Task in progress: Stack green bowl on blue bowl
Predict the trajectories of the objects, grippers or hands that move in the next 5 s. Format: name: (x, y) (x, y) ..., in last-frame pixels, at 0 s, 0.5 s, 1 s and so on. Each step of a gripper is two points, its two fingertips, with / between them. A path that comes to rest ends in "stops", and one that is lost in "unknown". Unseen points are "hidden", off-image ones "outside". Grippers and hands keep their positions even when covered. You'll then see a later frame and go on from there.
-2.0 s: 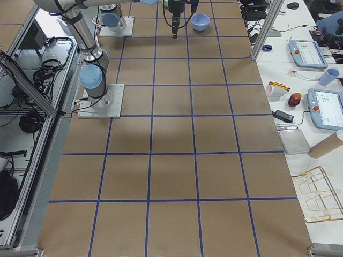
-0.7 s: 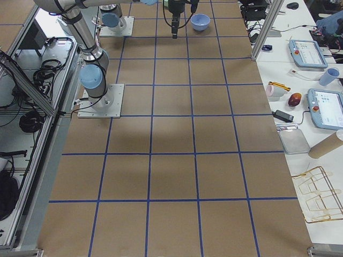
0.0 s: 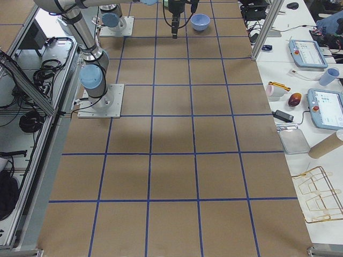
robot's left gripper: outside outside outside outside outside outside outside outside/(167, 2) (167, 0)/(167, 4) stops

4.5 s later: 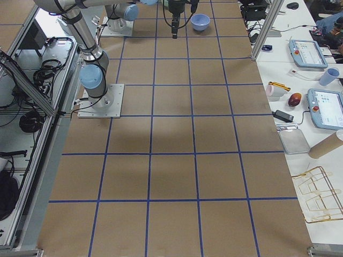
robot's left gripper: (167, 1)/(166, 4) (166, 1)/(166, 5) (166, 2)/(166, 5) (166, 4)/(166, 4) (166, 3)/(166, 4) (166, 3)/(166, 4) (166, 3)/(166, 3) (167, 0)/(167, 1) outside outside outside

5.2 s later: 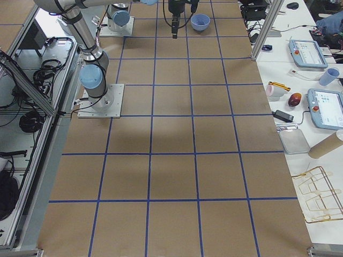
green bowl: hidden hidden (203, 8) (202, 10) (201, 12) (200, 13) (200, 14) (200, 17) (200, 19) stops
robot's left gripper: outside/(189, 0) (195, 5)/(195, 5) (198, 9)/(198, 10) (198, 12)/(198, 12) (196, 14)/(196, 14) (196, 15)/(196, 15) (195, 14)/(196, 15) (196, 9)/(198, 12) (197, 5)/(197, 10) outside/(190, 1) outside

